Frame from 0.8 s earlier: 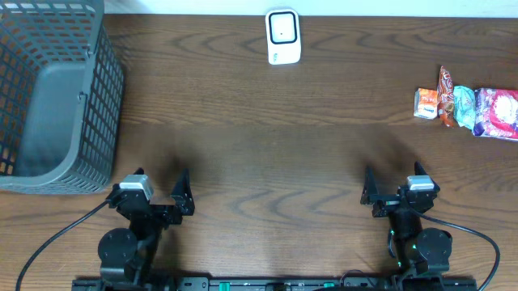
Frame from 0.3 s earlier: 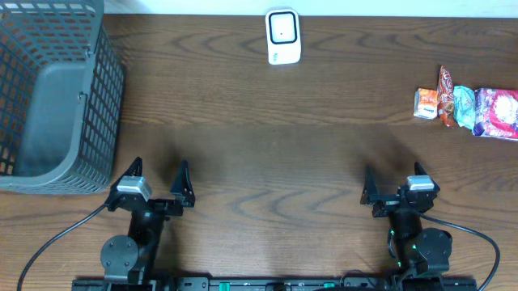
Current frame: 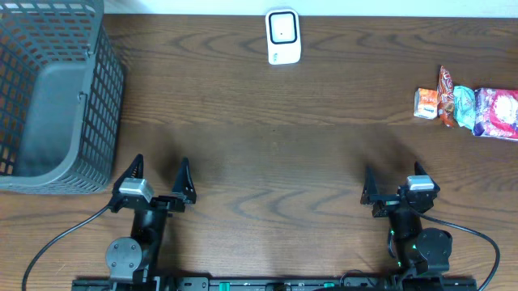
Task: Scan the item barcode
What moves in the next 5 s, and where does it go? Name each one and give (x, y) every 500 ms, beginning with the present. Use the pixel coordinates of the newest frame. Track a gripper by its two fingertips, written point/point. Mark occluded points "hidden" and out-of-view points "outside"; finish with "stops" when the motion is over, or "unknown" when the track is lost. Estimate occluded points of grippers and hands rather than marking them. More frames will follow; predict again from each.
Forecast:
robot's left gripper: (142, 155)/(184, 158) (143, 163)/(184, 163) (141, 165)/(182, 165) stops

